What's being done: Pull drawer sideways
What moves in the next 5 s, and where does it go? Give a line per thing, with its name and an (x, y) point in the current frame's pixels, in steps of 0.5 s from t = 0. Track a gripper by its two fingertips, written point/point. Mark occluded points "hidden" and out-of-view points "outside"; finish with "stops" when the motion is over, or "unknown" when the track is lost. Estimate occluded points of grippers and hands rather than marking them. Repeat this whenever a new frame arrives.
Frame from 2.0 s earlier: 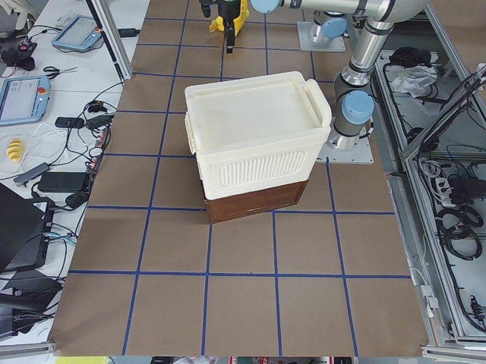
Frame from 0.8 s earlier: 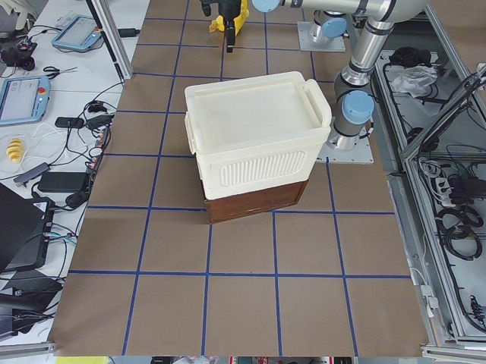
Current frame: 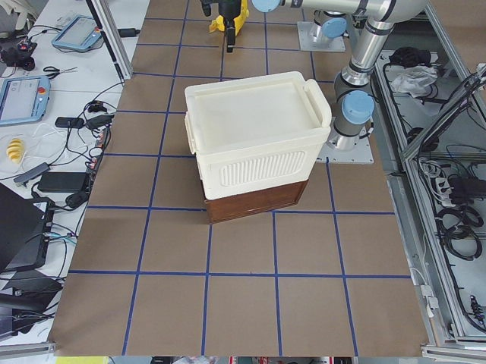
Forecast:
black robot gripper: (229, 52)/(229, 45) (229, 63)/(229, 56) (229, 79)/(230, 72) (230, 95)/(232, 88) (228, 109)/(235, 103) (226, 121)/(238, 116) (224, 128)/(238, 123) (224, 132)/(239, 128) (224, 135)/(241, 131) stops

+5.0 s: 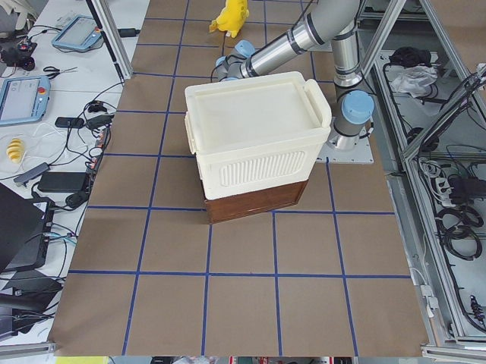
black robot gripper: (227, 136)/(244, 133) (230, 135)/(240, 133) (232, 135)/(236, 134) (233, 134)/(236, 134) (233, 134)/(237, 133) (234, 133)/(237, 133) (234, 130)/(237, 129) (235, 127)/(238, 126) stops

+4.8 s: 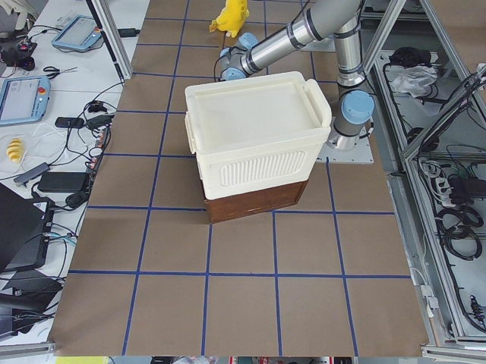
black robot gripper: (235, 126)/(238, 125) (235, 123)/(238, 122) (235, 120)/(238, 119) (235, 117)/(238, 116) (234, 114)/(237, 114) (234, 112)/(237, 112) (231, 111)/(238, 110) (227, 111)/(242, 108) (231, 98)/(243, 95) (234, 84)/(244, 81) (242, 70)/(249, 66)

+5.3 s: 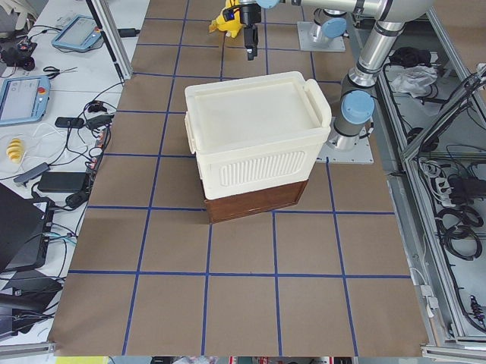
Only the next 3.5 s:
black robot gripper: (250, 60)/(255, 55) (249, 57)/(253, 51) (249, 54)/(251, 48) (250, 52)/(251, 45) (249, 51)/(250, 44) (246, 51)/(247, 45) (243, 52)/(243, 45) (239, 53)/(239, 46)

